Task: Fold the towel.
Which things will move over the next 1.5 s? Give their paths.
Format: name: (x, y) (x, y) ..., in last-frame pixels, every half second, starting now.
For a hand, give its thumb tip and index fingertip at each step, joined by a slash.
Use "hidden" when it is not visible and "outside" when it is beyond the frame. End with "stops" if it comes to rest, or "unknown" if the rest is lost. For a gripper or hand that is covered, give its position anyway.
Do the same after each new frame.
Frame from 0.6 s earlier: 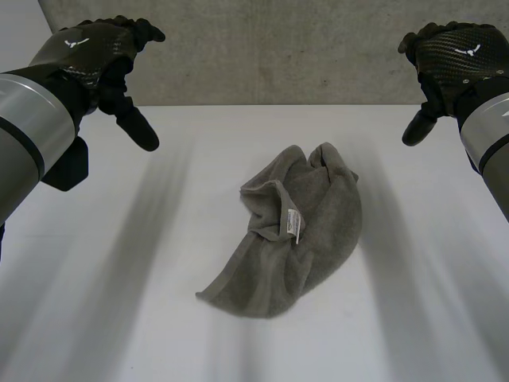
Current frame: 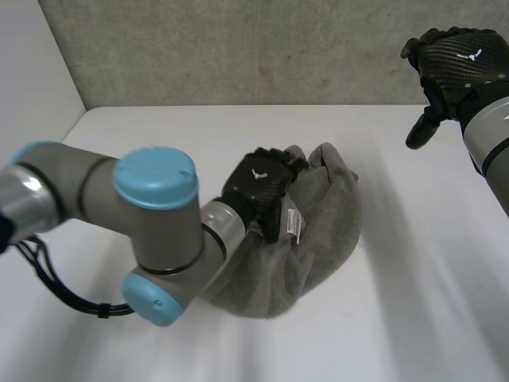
gray towel: (292, 236) (271, 223) (192, 239) (181, 236)
left robot hand: (272, 239)/(305, 165) (155, 199)/(168, 174) (41, 216)/(56, 195) (55, 220)/(68, 164)
right robot hand: (412, 146)/(403, 55) (399, 201)/(367, 131) (317, 193)/(274, 150) (306, 201)/(272, 148)

